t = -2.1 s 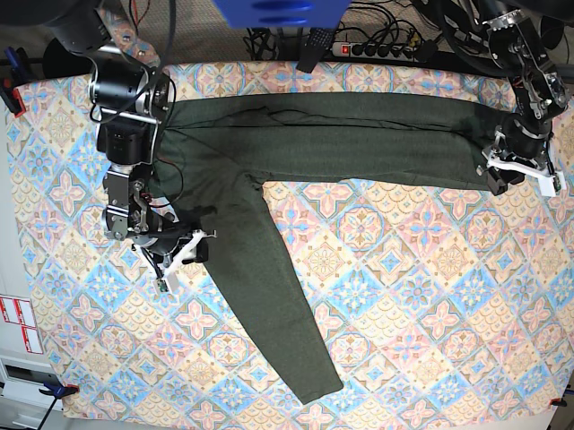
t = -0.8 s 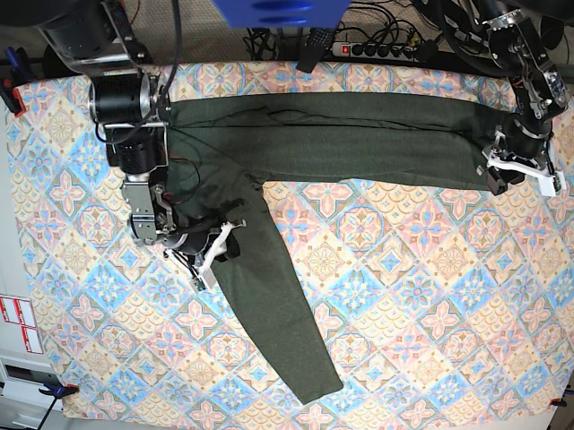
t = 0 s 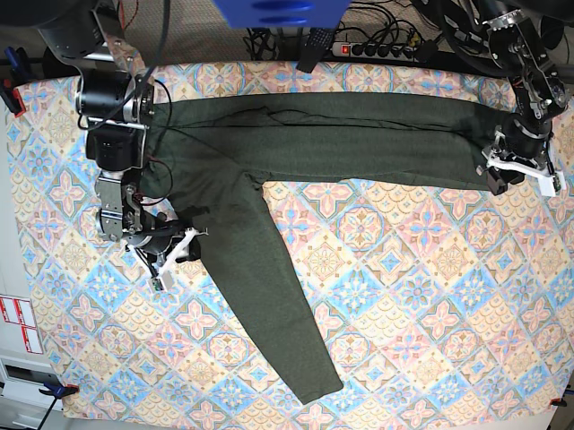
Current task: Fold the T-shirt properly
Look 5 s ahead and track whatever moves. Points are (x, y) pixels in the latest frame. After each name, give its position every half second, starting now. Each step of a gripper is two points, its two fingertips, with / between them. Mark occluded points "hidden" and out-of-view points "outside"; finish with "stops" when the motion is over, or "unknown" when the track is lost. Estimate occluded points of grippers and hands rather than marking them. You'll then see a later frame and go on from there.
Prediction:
dark green long-sleeved T-shirt: (292, 176) (292, 176) (293, 173) (294, 171) (295, 169) (299, 161) stops
robot's left gripper: (503, 180)/(488, 188) (500, 185)/(484, 192) (500, 185)/(484, 192) (500, 186)/(484, 194) (495, 184)/(480, 192) (495, 183)/(479, 191) (495, 182)/(479, 190) (494, 178)/(478, 185) (474, 196)/(457, 202) (395, 263)/(377, 266) (334, 277)/(316, 280)
robot's right gripper: (196, 245)/(187, 246) (215, 238)/(205, 241) (212, 238)/(210, 238) (214, 225)/(213, 226) (224, 189)/(223, 190) (308, 145)/(307, 147) (306, 112)/(302, 123) (273, 196)/(265, 207) (270, 230)/(260, 237) (224, 202)/(213, 206) (206, 190)/(193, 195)

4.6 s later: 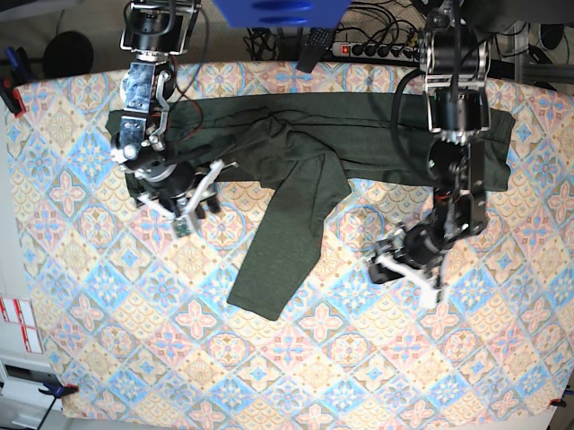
dark green long-sleeved T-shirt: (300, 159) (300, 159) (300, 159) (303, 158) (309, 153) (313, 145) stops
robot's left gripper: (384, 268)/(366, 272) (329, 274)/(311, 278) (309, 263)/(292, 267) (296, 257)/(295, 257) (340, 255)/(339, 255) (416, 213)/(415, 213) (475, 161)/(474, 162) (476, 130)/(466, 134) (521, 143)/(503, 153) (512, 160)/(492, 164) (519, 161)/(496, 163)
robot's right gripper: (215, 202)/(203, 206) (205, 182)/(193, 187) (206, 160)/(194, 165) (207, 161)/(195, 166) (207, 163)/(195, 168) (206, 172)/(194, 178) (207, 174)/(195, 179) (222, 174)/(210, 180) stops

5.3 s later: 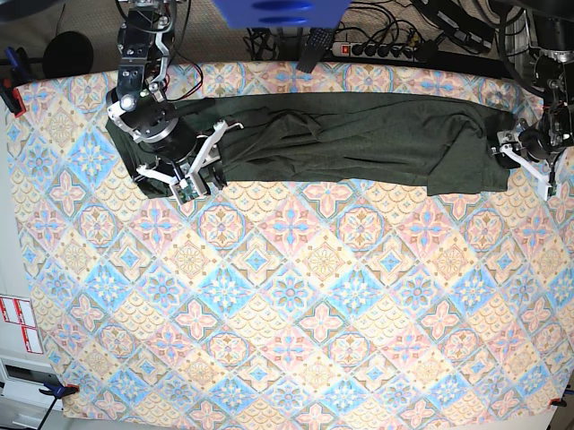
dark green long-sleeved T-shirt: (310, 142) (309, 142) (309, 142) (308, 142) (313, 144) (310, 145) (288, 146) (272, 146) (264, 146) stops
robot's left gripper: (522, 152)/(497, 156) (505, 146)/(481, 148) (498, 145)/(473, 148) (469, 145)/(461, 144) (484, 153)/(481, 153) (480, 164)/(477, 165) (405, 164)/(401, 165) (348, 158)/(344, 157) (311, 153)/(302, 150) (373, 165)/(342, 155) (425, 152)/(395, 146)
robot's right gripper: (222, 174)/(210, 180) (222, 174)/(210, 180) (222, 174)/(210, 180) (222, 174)/(210, 180) (221, 174)/(209, 180) (208, 175)/(196, 181) (172, 176)/(159, 181) (132, 177)/(119, 180) (126, 177)/(114, 180) (127, 177)/(114, 180) (120, 173)/(100, 178)

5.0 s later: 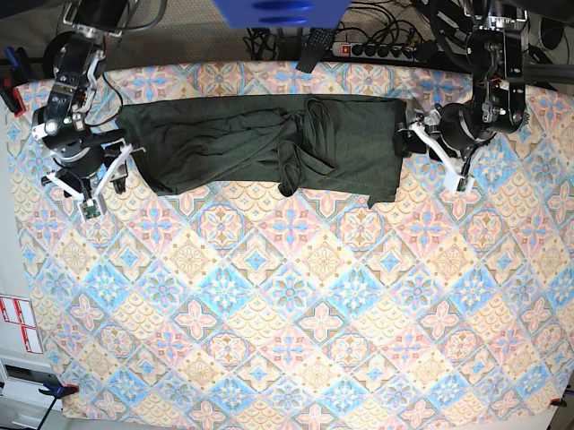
dark green long-sleeved T-shirt: (266, 145) (266, 145) (266, 145) (268, 145) (268, 145) (268, 145) (262, 146) (238, 153) (221, 158) (231, 158) (242, 158)
robot's left gripper: (425, 152)/(395, 146) (431, 146)/(401, 140) (431, 146)/(401, 140) (430, 146)/(400, 140) (430, 147)/(400, 141) (430, 147)/(400, 141) (430, 160)/(399, 153) (424, 164)/(393, 157) (418, 162)/(401, 159) (439, 168)/(428, 167) (439, 167)/(429, 166)
robot's right gripper: (120, 173)/(100, 178) (156, 146)/(131, 149) (162, 146)/(137, 150) (185, 142)/(160, 148) (185, 143)/(161, 147) (180, 140)/(172, 142) (152, 150)/(151, 150) (100, 182)/(99, 182) (126, 168)/(125, 168) (175, 183)/(173, 183) (200, 179)/(199, 180)

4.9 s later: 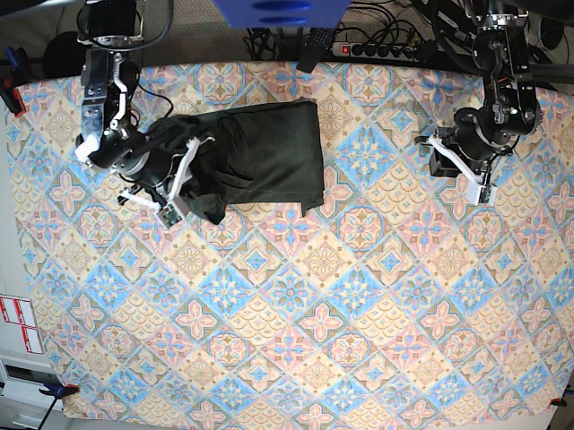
dark green long-sleeved T-shirt: (240, 158) (249, 157) (257, 157) (261, 157) stops
robot's left gripper: (439, 167)/(429, 166) (439, 165)/(429, 164) (438, 157)/(429, 156) (439, 158)/(429, 157) (439, 159)/(429, 158) (377, 155)/(367, 151) (336, 148)/(307, 131) (301, 135)/(272, 122) (300, 142)/(283, 142) (284, 143)/(280, 142) (306, 146)/(305, 146)
robot's right gripper: (195, 182)/(194, 183) (233, 180)/(231, 181) (271, 187)/(270, 188) (290, 183)/(289, 184) (277, 167)/(267, 183) (227, 177)/(215, 189) (202, 185)/(189, 195) stops

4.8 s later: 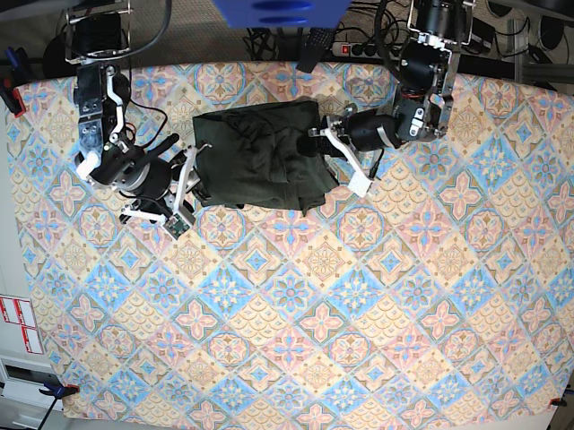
robot's left gripper: (295, 144)/(294, 144) (320, 140)/(319, 140) (301, 113)/(300, 113) (325, 112)/(324, 111) (324, 113)/(324, 112) (334, 120)/(332, 119) (347, 159)/(346, 158) (333, 133)/(332, 133) (319, 117)/(317, 116) (353, 116)/(347, 112) (360, 124)/(345, 113)
robot's right gripper: (201, 186)/(188, 197) (201, 186)/(188, 197) (202, 184)/(189, 195) (243, 145)/(232, 159) (255, 131)/(246, 145) (261, 112)/(253, 126) (256, 108)/(248, 122) (256, 119)/(248, 133) (225, 153)/(215, 167) (255, 166)/(246, 181) (275, 133)/(268, 148)

